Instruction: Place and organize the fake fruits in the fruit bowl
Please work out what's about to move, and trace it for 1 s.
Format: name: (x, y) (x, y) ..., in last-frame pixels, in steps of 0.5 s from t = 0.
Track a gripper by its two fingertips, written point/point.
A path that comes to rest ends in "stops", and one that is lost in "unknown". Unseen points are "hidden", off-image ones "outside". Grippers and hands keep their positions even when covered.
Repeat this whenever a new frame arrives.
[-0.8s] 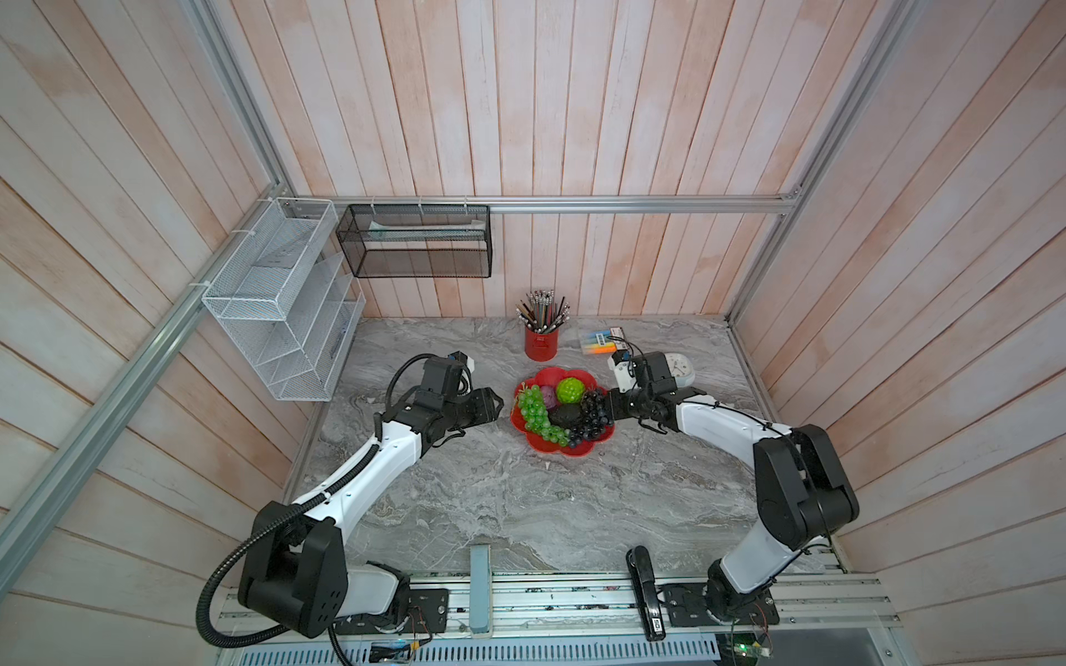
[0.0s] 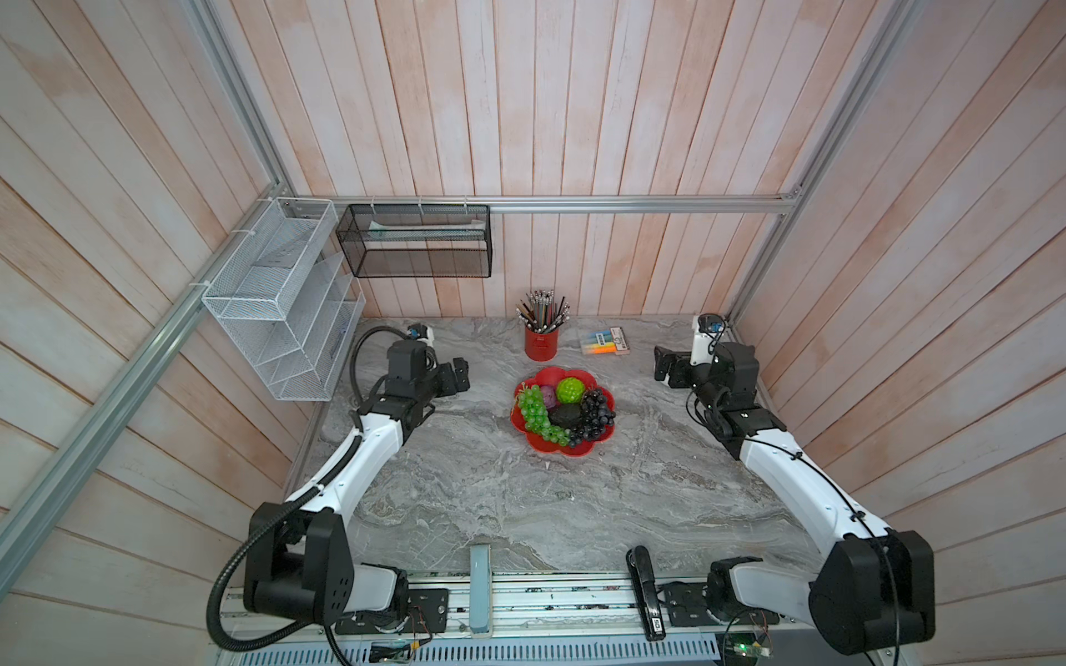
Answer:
robot's left gripper: (427, 372)/(466, 366) (389, 417)/(430, 413) (388, 407)/(428, 402)
robot's right gripper: (656, 349)/(698, 348) (683, 408)/(726, 411) (678, 406)/(718, 408)

